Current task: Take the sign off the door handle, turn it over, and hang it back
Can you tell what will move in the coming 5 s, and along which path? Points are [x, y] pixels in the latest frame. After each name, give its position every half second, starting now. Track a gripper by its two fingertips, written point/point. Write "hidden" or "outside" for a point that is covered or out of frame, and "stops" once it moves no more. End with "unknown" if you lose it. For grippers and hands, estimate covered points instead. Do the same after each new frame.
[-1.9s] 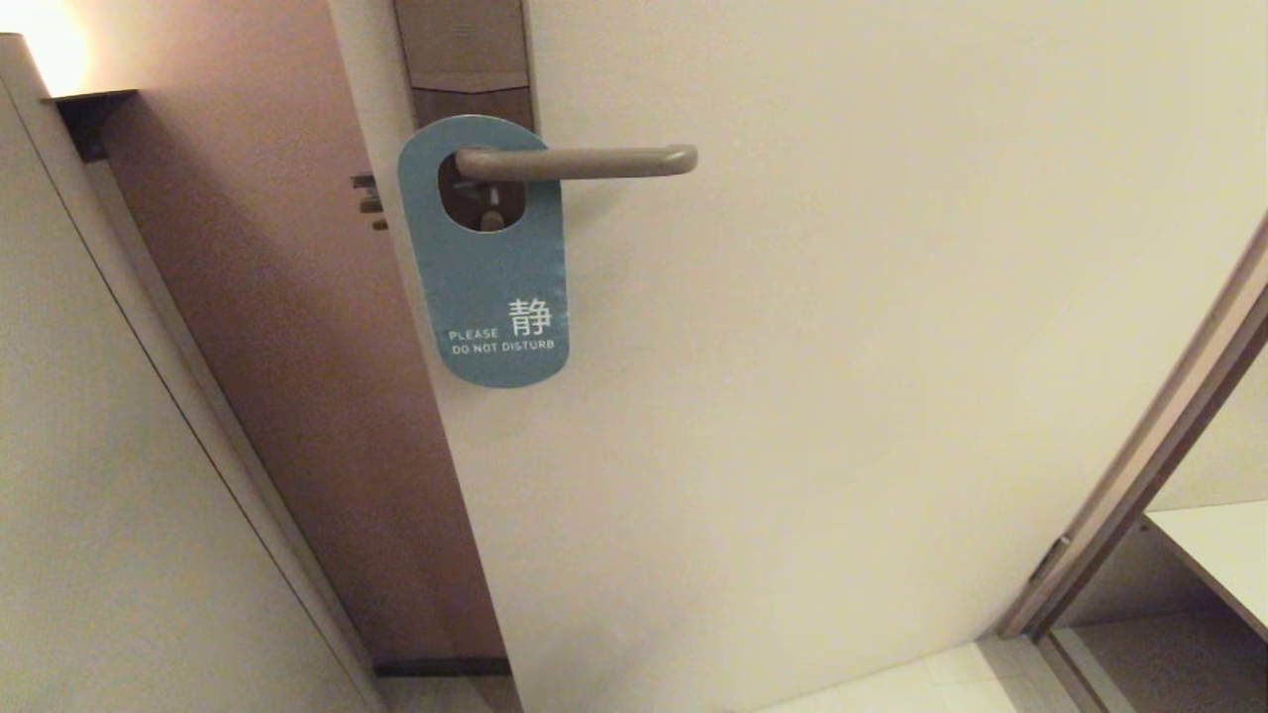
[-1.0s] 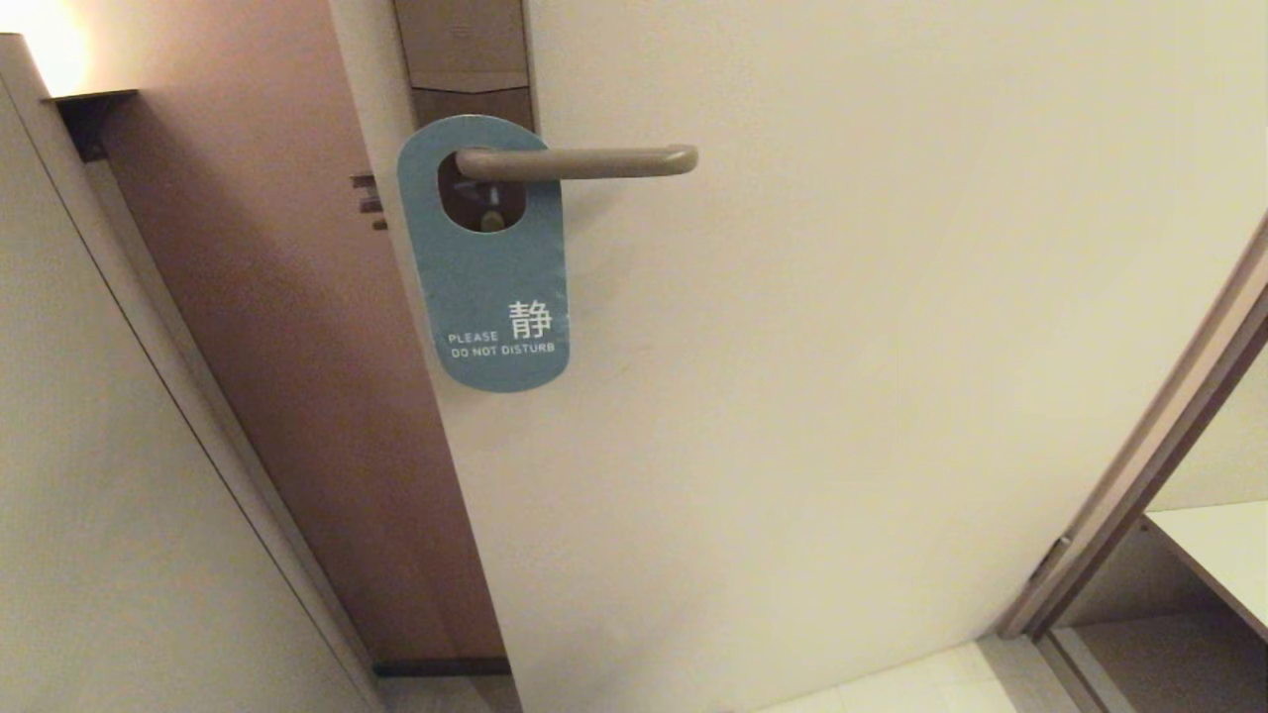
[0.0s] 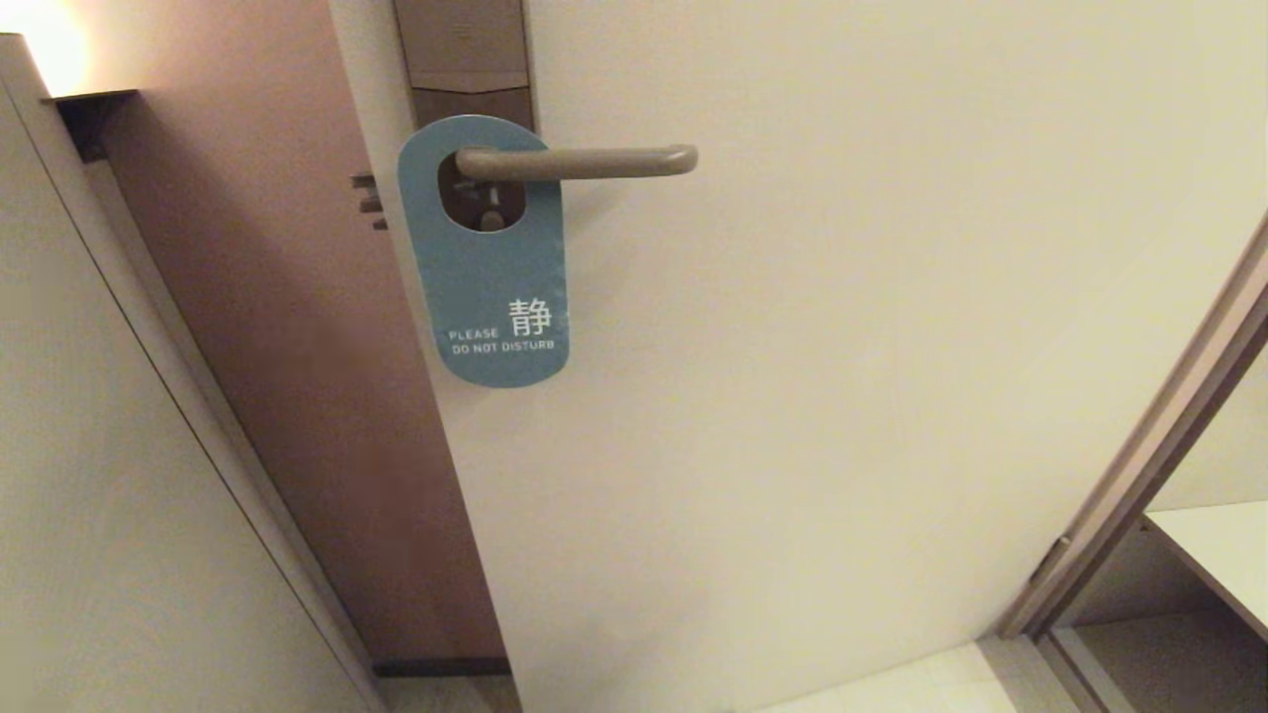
robot's left gripper: outside outside outside outside outside outside outside [60, 617]/[62, 618] [181, 460]/[183, 460] [274, 400]/[275, 400] [330, 413]/[330, 415]

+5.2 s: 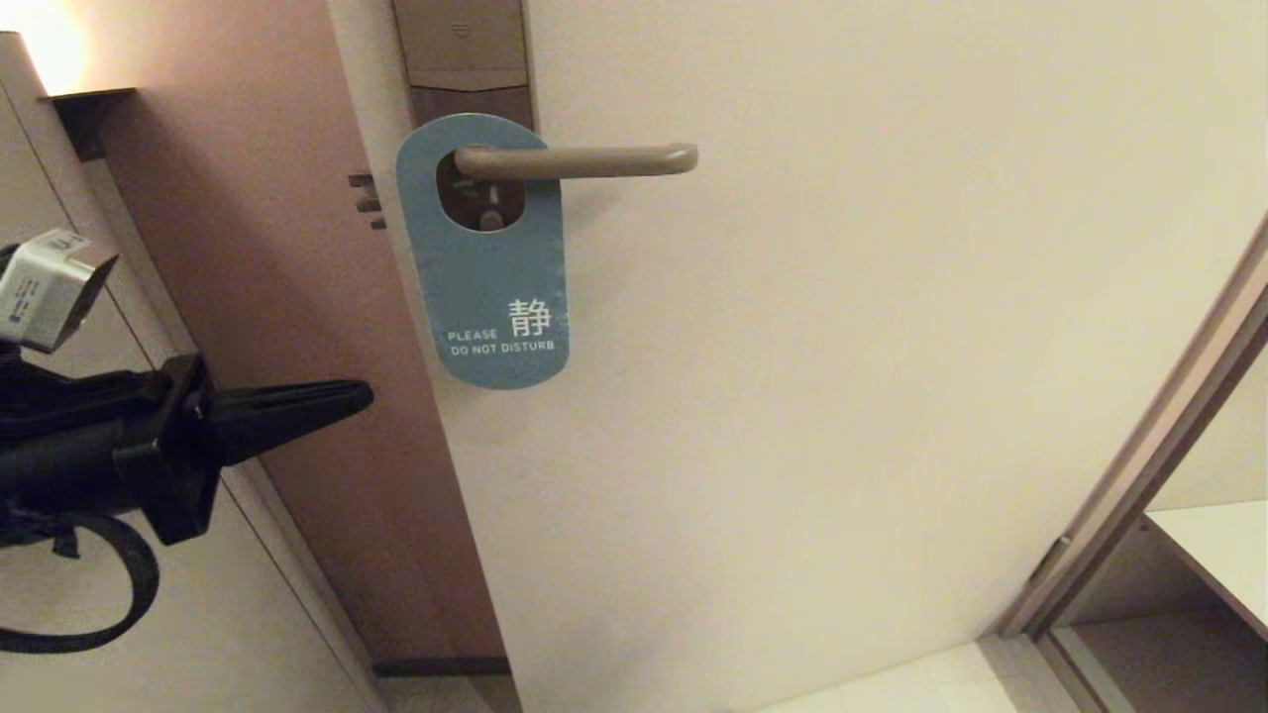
robot's left gripper: [365, 399]/[366, 400] [402, 365]/[402, 366] [397, 298]/[397, 299] [411, 285]/[411, 286] [407, 295]/[411, 314] [403, 283]/[404, 328] [405, 283]/[400, 339] [409, 285]/[402, 346] [424, 288]/[415, 352] [437, 266]/[433, 324] [467, 274]/[464, 335]

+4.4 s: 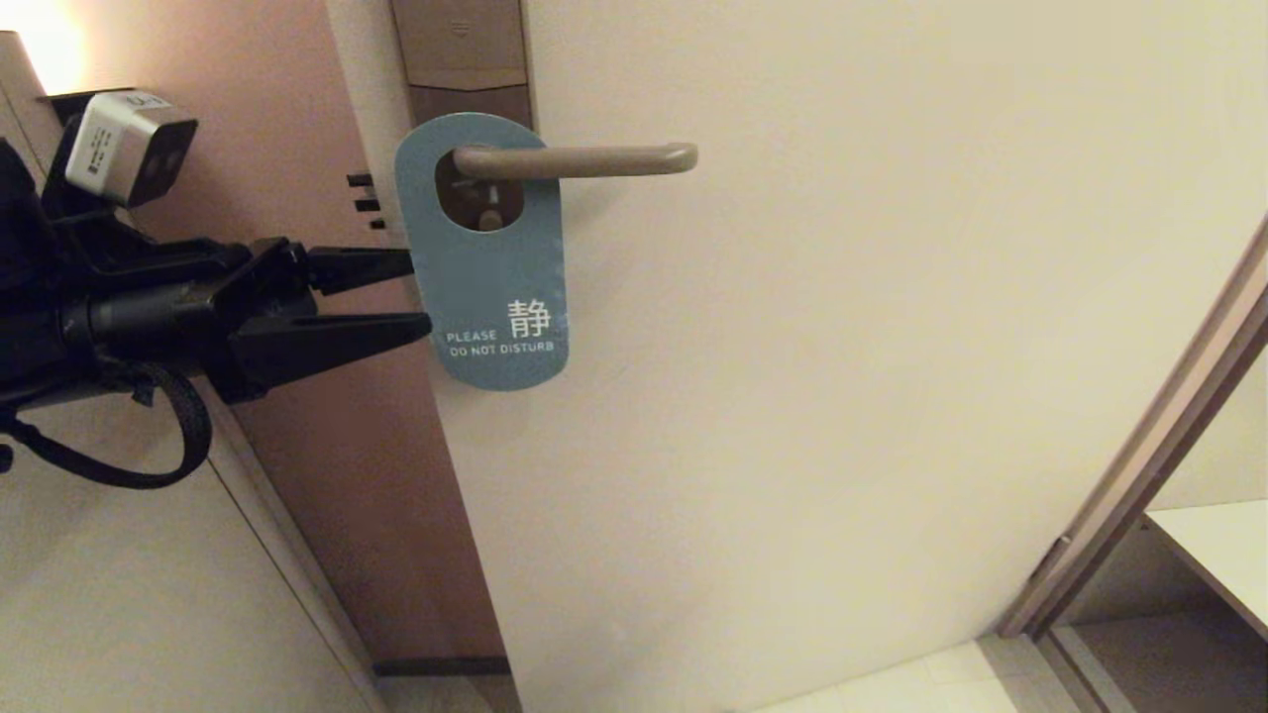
blue do-not-disturb sign: [487, 254] [487, 251] [486, 249] [485, 248] [485, 248] [485, 248] [486, 249] [487, 249] [480, 245] [473, 240] [468, 236]
robot's left gripper: [431, 268]/[426, 327] [464, 273]/[460, 333] [483, 278]/[493, 333] [495, 280]/[510, 334] [504, 272]/[517, 326] [520, 273]/[532, 330] [521, 272]/[534, 331] [523, 275]/[533, 313] [527, 293]/[527, 294] [521, 281]/[522, 283] [514, 271]/[515, 273]

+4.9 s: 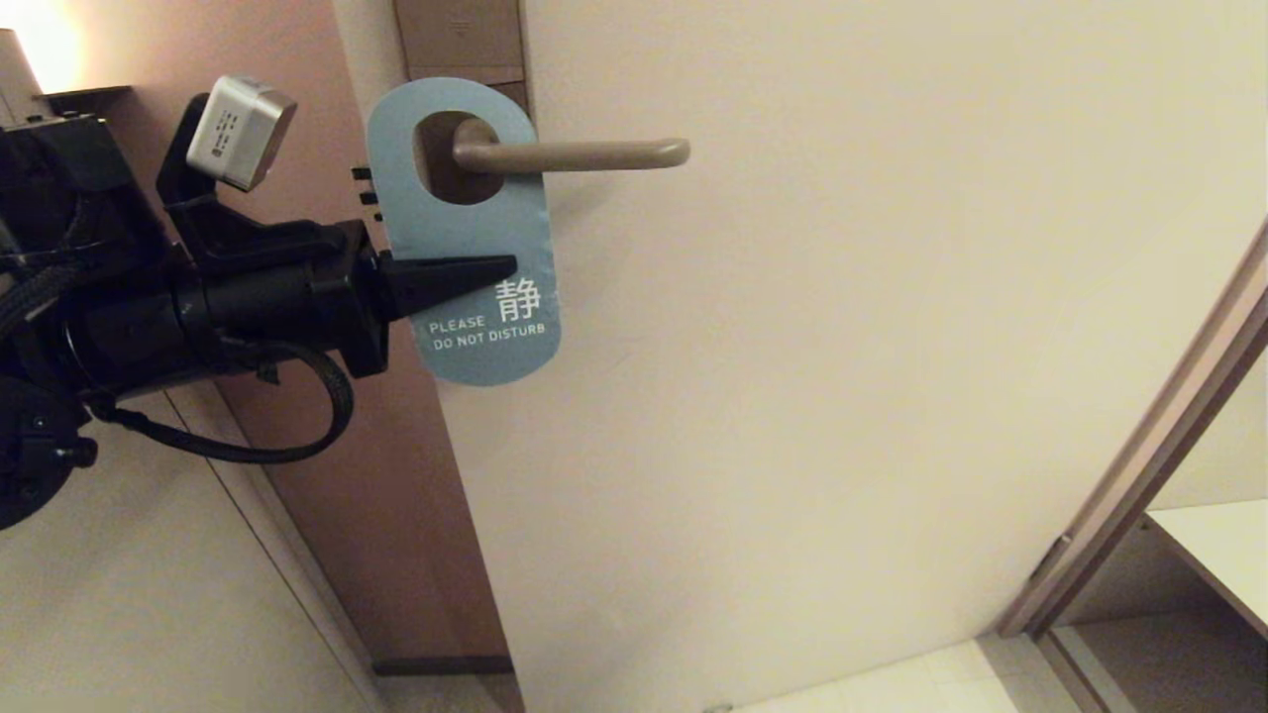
blue do-not-disturb sign: [468, 236] [467, 238] [466, 241] [473, 243] [486, 246] [497, 246] [505, 233] [525, 229] [556, 226] [586, 223] [614, 224]
robot's left gripper: [513, 269]/[514, 271] [524, 276]/[526, 278] [512, 283]/[514, 284] [512, 269]/[515, 270] [514, 268]/[517, 269] [521, 279]/[524, 280] [534, 264]/[537, 265] [543, 260]/[546, 262] [580, 258]/[584, 259] [593, 257]/[596, 258] [632, 260]/[636, 261]

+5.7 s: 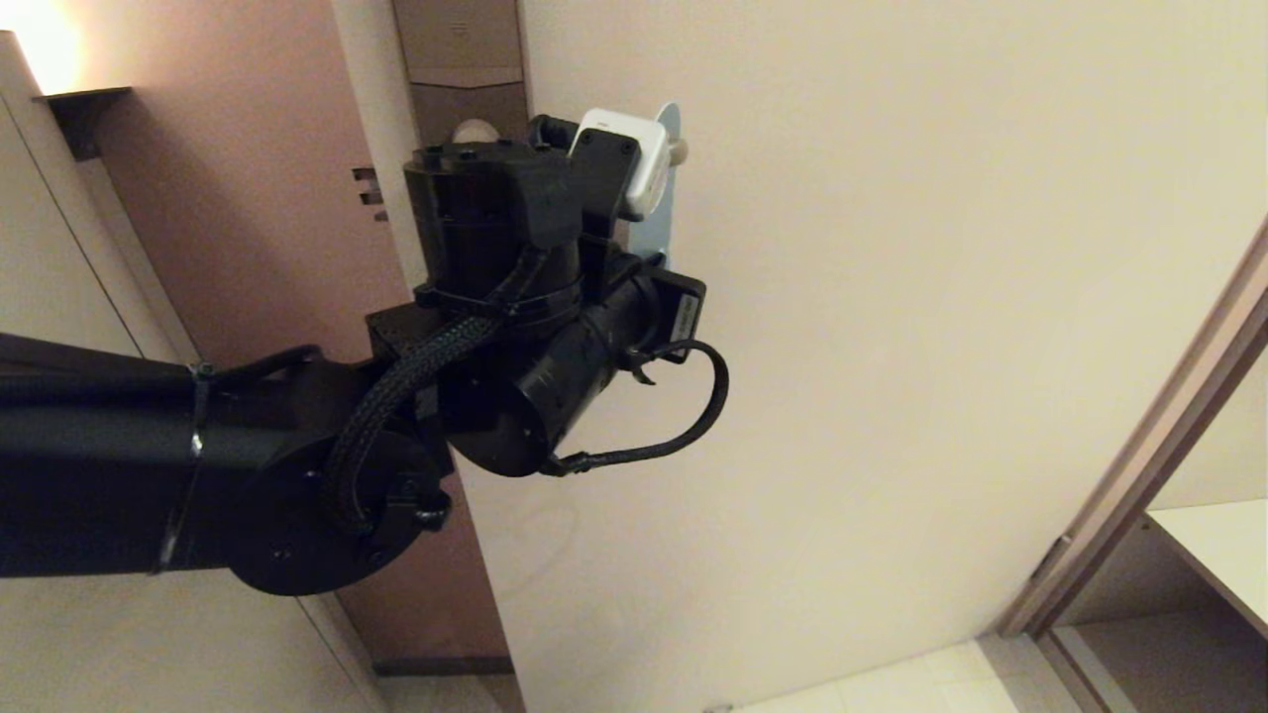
blue do-not-disturb sign: [648, 230] [666, 238] [693, 244] [702, 265] [710, 286] [641, 319] [594, 349] [596, 372] [603, 383] [595, 370] [597, 365]
robot's left gripper: [654, 259]/[657, 260] [667, 262]/[671, 263] [702, 266]/[706, 267] [730, 296]/[734, 298] [736, 342]/[740, 344] [693, 397]/[697, 401] [640, 415]/[642, 419] [653, 437]/[655, 440] [655, 448]/[657, 451] [653, 440]/[655, 444] [648, 428]/[649, 432]
robot's right gripper: outside outside outside outside outside outside outside outside outside outside [1257, 500]/[1259, 498]

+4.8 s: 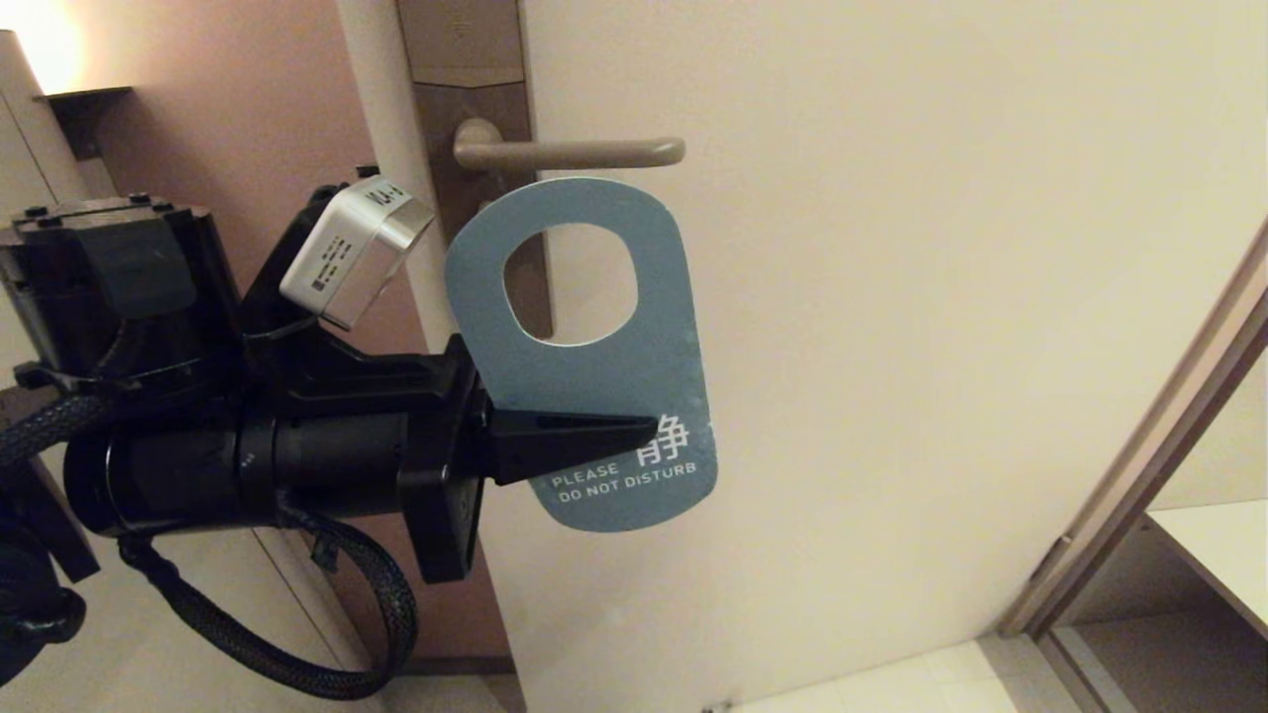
blue do-not-disturb sign: [586, 355] [612, 381] [638, 408] [662, 421] [681, 408] [689, 410] [689, 412] [687, 405] [680, 392] [678, 375] [678, 366]
robot's left gripper: [647, 426]/[649, 430] [673, 454]/[675, 459] [707, 500]/[708, 505] [714, 503]/[716, 508] [734, 474]/[735, 478] [736, 480]/[737, 484] [737, 480]/[738, 483] [736, 469]/[738, 473] [726, 458]/[728, 462] [728, 443]/[730, 447] [731, 437]/[732, 441]
robot's right gripper: outside [1172, 530]/[1171, 527] [1116, 621]/[1113, 617] [1033, 568]/[1031, 564] [943, 555]/[942, 551] [916, 596]/[879, 500] [880, 627]/[824, 468] [801, 644]/[759, 459] [731, 684]/[699, 472] [687, 690]/[663, 469] [672, 693]/[652, 473]

